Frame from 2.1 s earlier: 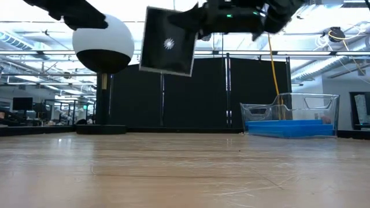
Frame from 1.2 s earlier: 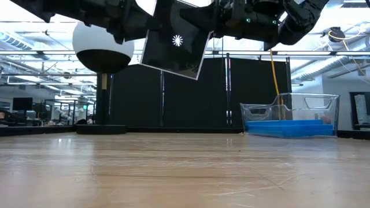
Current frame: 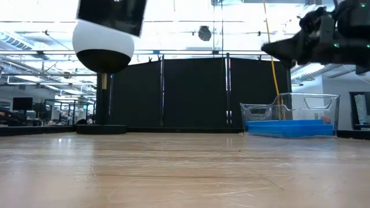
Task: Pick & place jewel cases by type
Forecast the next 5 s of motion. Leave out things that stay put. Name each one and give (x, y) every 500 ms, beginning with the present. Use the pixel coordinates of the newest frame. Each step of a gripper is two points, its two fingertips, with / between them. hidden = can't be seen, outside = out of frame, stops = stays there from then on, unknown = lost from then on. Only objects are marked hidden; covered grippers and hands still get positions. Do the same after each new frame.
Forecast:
black jewel case with clear rim: (114, 0) (90, 0) (86, 0) (82, 0) (88, 3) (99, 7) (125, 17) (139, 20) (69, 4) (10, 16) (0, 29)
left gripper: (101, 0)/(101, 0) (78, 0)/(78, 0) (75, 0)/(75, 0) (72, 0)/(72, 0) (76, 0)/(76, 0) (86, 0)/(86, 0) (109, 3)/(109, 5) (121, 3)/(121, 5) outside outside outside
right gripper: (261, 47)/(262, 49) (265, 65)/(266, 66) (271, 57)/(272, 59) (277, 50)/(277, 52) stops

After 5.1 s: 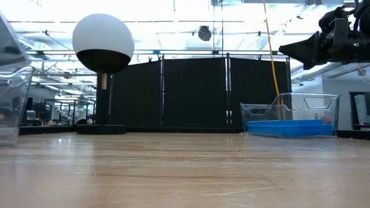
black jewel case with clear rim: (0, 32) (7, 8) (1, 25) (0, 51) (23, 61) (39, 45) (49, 39) (34, 67) (21, 70) stops
clear plastic bin: (0, 105) (1, 105) (7, 104) (9, 104) (30, 102) (33, 102) (36, 101) stops
stack of clear jewel cases: (0, 136) (0, 136) (5, 138) (6, 138) (28, 140) (30, 140) (33, 140) stops
left gripper: outside outside outside outside (29, 25)/(31, 24) (35, 13)/(37, 11) (39, 8)/(42, 7) (30, 34)/(42, 32) (12, 32)/(57, 29) (44, 42)/(69, 32) (36, 40)/(63, 32)

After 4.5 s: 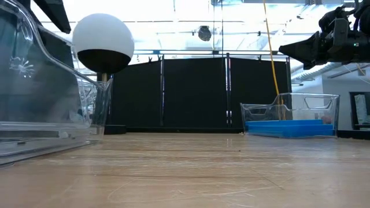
black jewel case with clear rim: (21, 68) (21, 68) (20, 69) (12, 76) (12, 78) (17, 85) (35, 121) stops
left gripper: (44, 42)/(69, 32) (36, 40)/(63, 32) (29, 42)/(57, 38) (24, 58)/(54, 58) (32, 64)/(63, 66) (55, 60)/(78, 63) (74, 58)/(89, 56) (86, 43)/(97, 39) (98, 28)/(105, 22) (98, 50)/(99, 46) (89, 56)/(91, 53)

